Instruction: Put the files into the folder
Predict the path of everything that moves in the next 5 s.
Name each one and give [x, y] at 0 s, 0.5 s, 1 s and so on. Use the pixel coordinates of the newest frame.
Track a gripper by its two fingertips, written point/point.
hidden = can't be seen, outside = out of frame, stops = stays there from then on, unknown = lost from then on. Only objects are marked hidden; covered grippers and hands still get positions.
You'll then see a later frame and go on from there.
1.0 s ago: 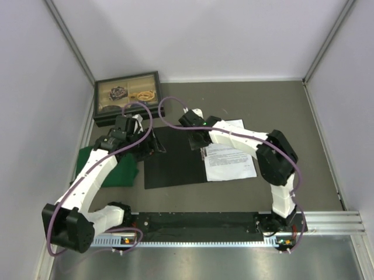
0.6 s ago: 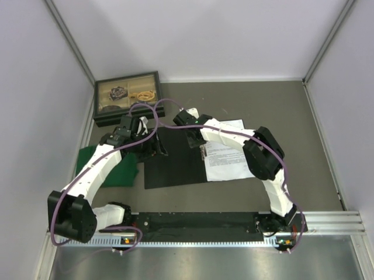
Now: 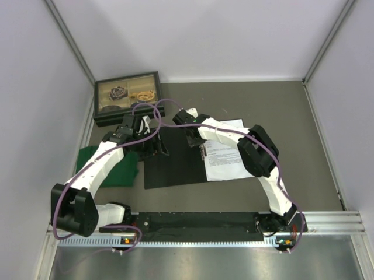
folder with white cover and black interior: [198, 154] [198, 153] [198, 153] [198, 153] [198, 152] [198, 151] [198, 151] [199, 147] [204, 151] stops
white printed paper sheets: [227, 150] [227, 150] [227, 149] [227, 149] [227, 149] [227, 148] [227, 148] [230, 144] [234, 147] stops
robot's left gripper: [154, 158]/[168, 154] [152, 158]/[167, 153] [153, 158]/[167, 153] [153, 158]/[168, 154] [153, 158]/[167, 153] [145, 163]/[160, 154] [143, 173]/[157, 162] [146, 173]/[159, 161] [146, 155]/[157, 142] [153, 154]/[163, 142] [161, 146]/[161, 146]
robot's right gripper: [197, 144]/[200, 143] [197, 143]/[199, 142] [195, 139]/[200, 137] [197, 140]/[199, 139] [198, 143]/[199, 142] [200, 141]/[200, 141] [200, 140]/[200, 140] [203, 137]/[203, 137] [208, 141]/[208, 141] stops

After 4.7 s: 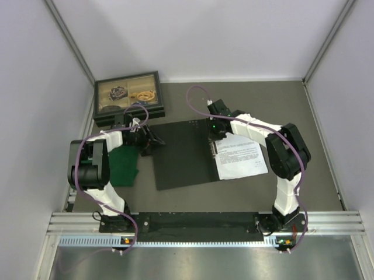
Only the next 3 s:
folder with white cover and black interior: [207, 151] [203, 151] [200, 151] [204, 148] [214, 132] [219, 124] [222, 124]
white printed paper sheets: [237, 146] [231, 147] [226, 147] [221, 148] [220, 136] hidden hidden
robot's left gripper: [158, 151]/[164, 143] [159, 144]/[159, 144] [152, 144]/[152, 144] [145, 146]/[152, 137] [123, 135]/[139, 124] [133, 140]/[149, 130] [164, 141]/[183, 140]
robot's right gripper: [209, 141]/[209, 141] [197, 149]/[212, 144] [177, 192]/[188, 173] [183, 167]/[183, 167] [221, 145]/[221, 145] [235, 133]/[243, 141] [230, 139]/[248, 142]

